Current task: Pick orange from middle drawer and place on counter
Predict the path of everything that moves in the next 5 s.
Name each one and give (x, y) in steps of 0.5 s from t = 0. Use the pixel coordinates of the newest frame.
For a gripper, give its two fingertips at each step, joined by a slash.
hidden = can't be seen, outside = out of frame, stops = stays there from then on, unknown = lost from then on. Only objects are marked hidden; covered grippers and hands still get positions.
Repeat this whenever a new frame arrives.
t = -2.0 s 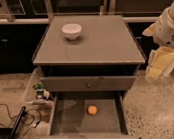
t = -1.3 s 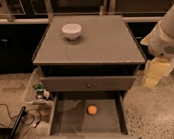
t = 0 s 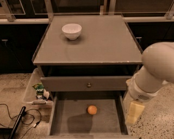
robot gripper: (126, 82)/(129, 124) (113, 87)/(111, 125) (108, 89)/(105, 125) (107, 90)/(103, 125) (106, 90)/(101, 124) (107, 89)/(101, 121) (108, 89)/(101, 119) (107, 89)/(100, 119) (102, 94)/(96, 123) (96, 99)/(92, 126) (95, 100)/(91, 126)

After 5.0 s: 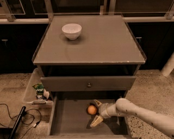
orange: (92, 110) (91, 111) (91, 112) (90, 112) (91, 112) (92, 111) (96, 109) (101, 105) (103, 102) (107, 95) (110, 82)
robot gripper: (95, 100)/(91, 126) (93, 102)/(90, 123) (92, 105)/(90, 120) (91, 107)/(89, 117) (91, 106)/(90, 117) (93, 105)/(91, 116) (96, 103)/(95, 114) (101, 98)/(100, 111) (104, 95)/(103, 108) (107, 88)/(106, 102) (110, 74)/(110, 90)

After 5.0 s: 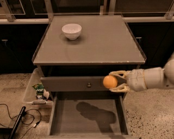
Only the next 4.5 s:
orange: (110, 82) (113, 61) (115, 50) (115, 47) (114, 41) (111, 38) (107, 43) (106, 44) (106, 46) (106, 47)
robot gripper: (110, 74)/(110, 90) (112, 52)/(113, 70) (114, 41)/(115, 59) (114, 38)/(115, 55) (112, 32)/(114, 48) (109, 30)/(112, 44) (105, 35)/(108, 48) (104, 37)/(108, 50) (103, 39)/(108, 51) (103, 40)/(109, 53)

